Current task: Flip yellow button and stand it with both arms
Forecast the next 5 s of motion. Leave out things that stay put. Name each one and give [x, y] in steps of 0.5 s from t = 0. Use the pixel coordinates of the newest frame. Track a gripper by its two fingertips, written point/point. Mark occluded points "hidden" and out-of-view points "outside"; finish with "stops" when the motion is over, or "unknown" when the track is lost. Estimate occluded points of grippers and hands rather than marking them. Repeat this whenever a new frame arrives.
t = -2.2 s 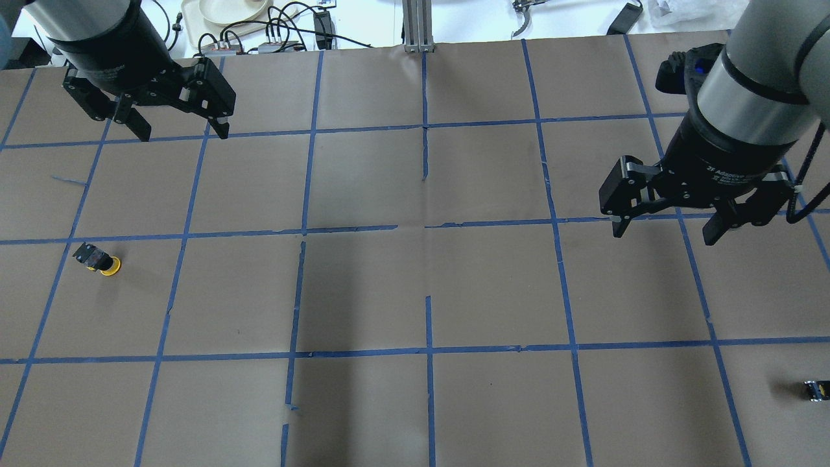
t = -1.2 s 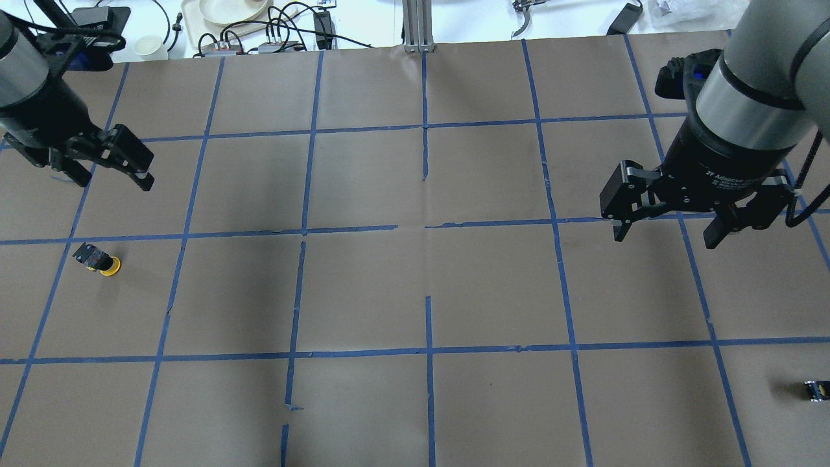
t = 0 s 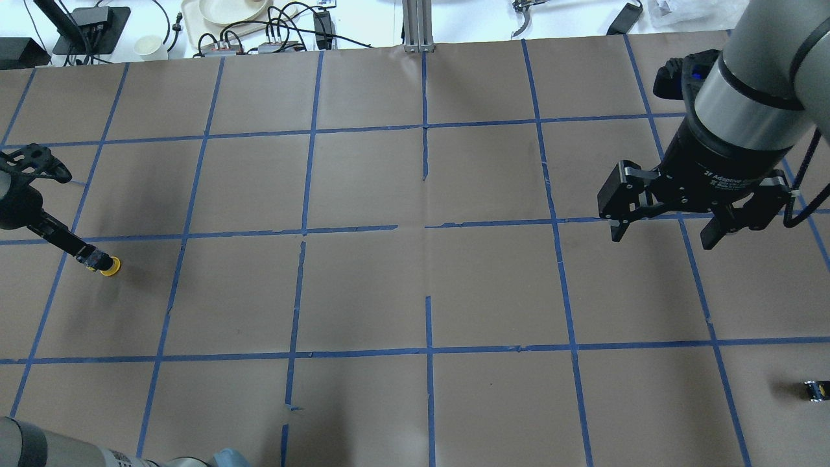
yellow push button: [97, 259] [97, 259] [95, 256] [130, 234] [231, 203] [333, 171] [400, 138] [439, 115] stops
robot's left gripper: [55, 227]/[86, 250] [70, 241]/[97, 263] [79, 246]/[91, 256] [86, 229]/[97, 237] [189, 206]/[200, 208] [318, 173]/[329, 165] [393, 137]/[399, 118] [419, 126]/[421, 103] stops
robot's right gripper: [618, 235]/[701, 243] [618, 234]/[701, 242] [617, 234]/[700, 242] [617, 234]/[700, 242] [621, 232]/[704, 239] [606, 200]/[681, 211] [564, 141]/[625, 181] [543, 67]/[580, 132] [513, 38]/[538, 115] [488, 61]/[512, 137] [465, 56]/[488, 135]

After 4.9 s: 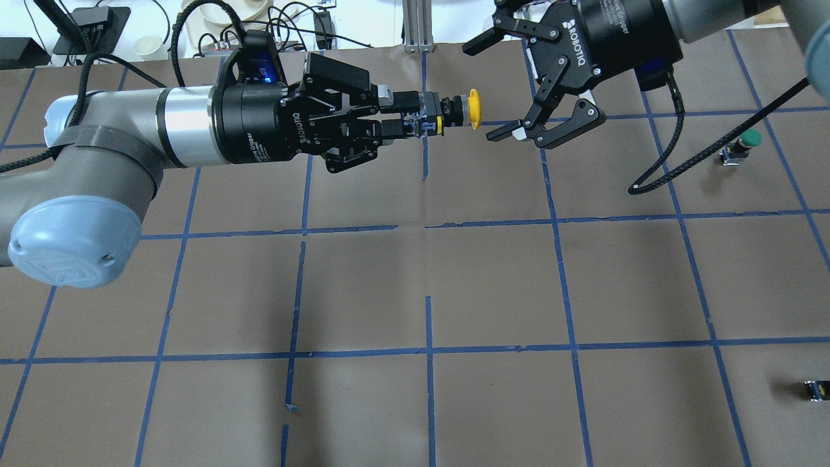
yellow push button: [441, 114] [441, 115] [440, 112] [446, 111] [469, 120] [552, 163] [657, 195] [731, 209] [755, 226] [766, 233] [775, 242]
robot's left gripper: [421, 127]/[422, 104] [421, 127]/[421, 105] [421, 128]/[422, 106] [420, 133]/[421, 103] [406, 151]/[409, 91] [375, 177]/[399, 137] [285, 175]/[331, 162] [184, 160]/[245, 160] [151, 148]/[219, 153] [161, 145]/[230, 146] [155, 139]/[224, 140]
robot's right gripper: [467, 56]/[489, 135] [462, 63]/[483, 139] [458, 85]/[469, 124] [460, 86]/[470, 121] [485, 90]/[496, 124] [559, 133]/[580, 158] [654, 171]/[682, 178] [727, 189]/[752, 186] [751, 211]/[772, 203] [767, 224]/[785, 215] [779, 235]/[796, 226]

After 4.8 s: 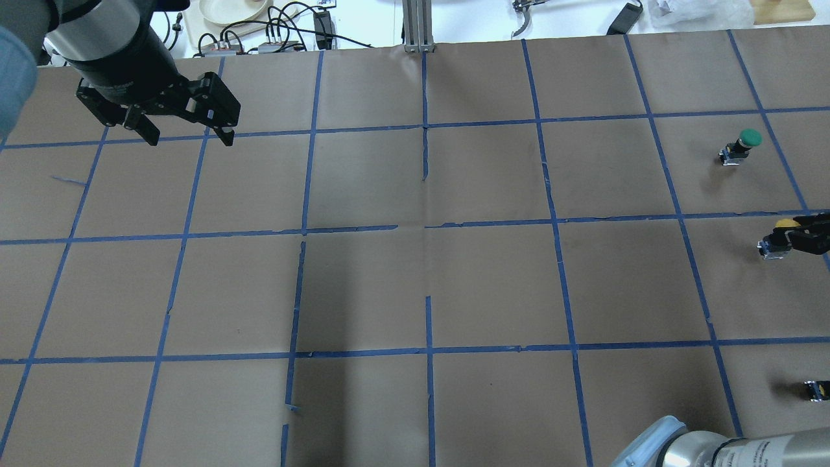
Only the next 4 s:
robot's left gripper: [160, 140]/[228, 140] [153, 139]/[222, 140] [144, 138]/[212, 137] [138, 138]/[207, 136] [134, 138]/[204, 135] [135, 137]/[205, 131] [140, 145]/[210, 138] stops
robot's right gripper: [777, 233]/[795, 223] [774, 239]/[791, 230] [774, 244]/[792, 233] [784, 253]/[823, 234] [809, 221]/outside [769, 156]/[829, 159] [663, 167]/[739, 171] [629, 202]/[707, 205] [629, 203]/[708, 207]

